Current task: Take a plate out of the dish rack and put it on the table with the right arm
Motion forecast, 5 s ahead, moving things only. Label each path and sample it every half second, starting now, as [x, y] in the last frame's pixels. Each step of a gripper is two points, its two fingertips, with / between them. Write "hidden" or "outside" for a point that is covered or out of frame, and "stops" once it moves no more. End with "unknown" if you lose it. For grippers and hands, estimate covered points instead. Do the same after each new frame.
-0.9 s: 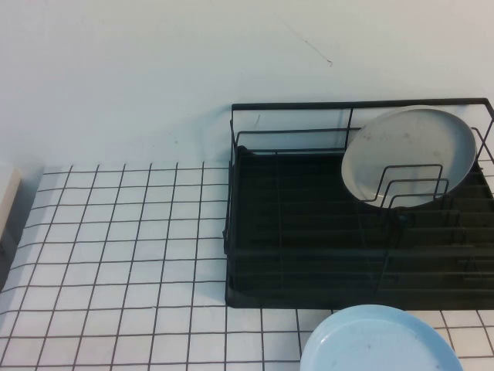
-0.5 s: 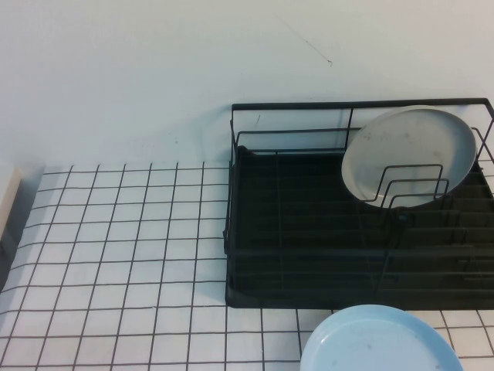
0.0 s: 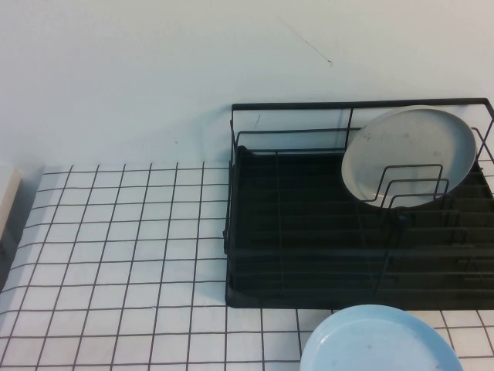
grey round plate: [409, 157] [409, 157] [409, 157] [409, 157] [409, 157] [409, 157] [409, 148] [431, 97] [472, 93] [394, 354] [396, 356]
right gripper: outside outside outside outside outside [440, 125]/[450, 94] [431, 129]/[444, 101] [458, 70]/[466, 64] outside [435, 338]/[443, 346] [434, 336]/[442, 346]

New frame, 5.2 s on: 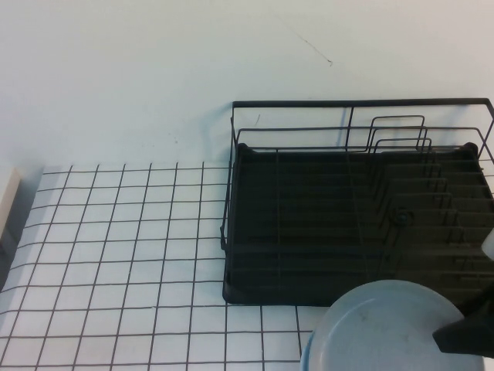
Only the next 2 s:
grey round plate: [397, 356] [384, 369] stops
right gripper: [433, 335]/[442, 346] [475, 286]/[491, 312] outside outside outside

